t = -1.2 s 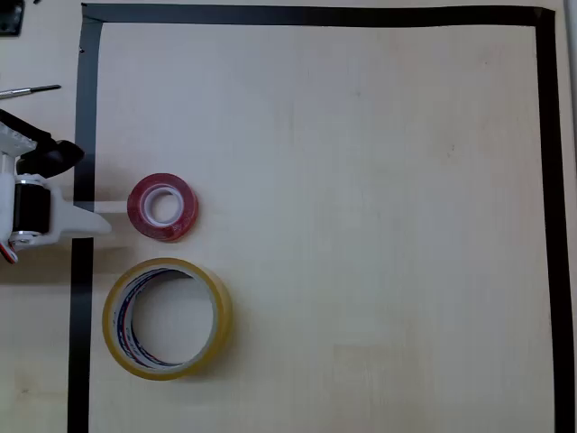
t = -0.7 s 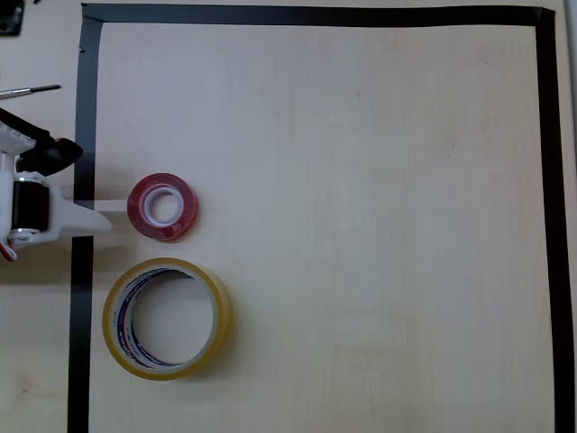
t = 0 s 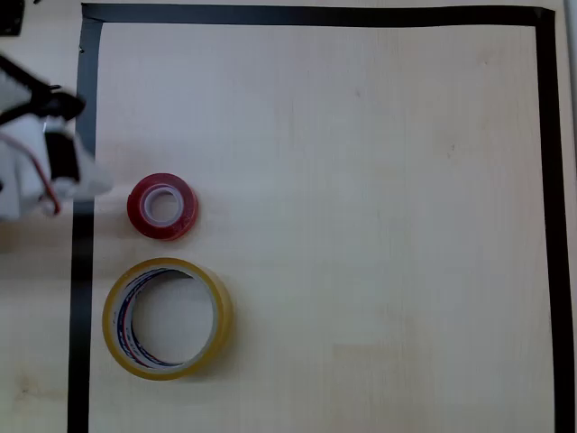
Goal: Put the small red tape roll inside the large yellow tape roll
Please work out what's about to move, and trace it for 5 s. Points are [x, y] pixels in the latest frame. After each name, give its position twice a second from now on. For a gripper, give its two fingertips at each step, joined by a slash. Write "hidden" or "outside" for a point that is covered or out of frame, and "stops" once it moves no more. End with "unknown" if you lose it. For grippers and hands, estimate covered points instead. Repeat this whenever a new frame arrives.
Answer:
small red tape roll: [162, 207] [162, 207] [156, 208] [151, 209] [148, 204] [155, 180] [160, 254] [161, 300] [165, 333] [166, 339] [166, 339]
gripper: [100, 194]/[100, 194] [120, 171]/[133, 166] [112, 203]/[136, 197] [115, 213]/[141, 208] [110, 220]/[120, 219] [115, 192]/[125, 190] [127, 263]/[138, 262] [124, 302]/[135, 302] [128, 310]/[162, 310] [97, 273]/[101, 273] [98, 228]/[98, 228]

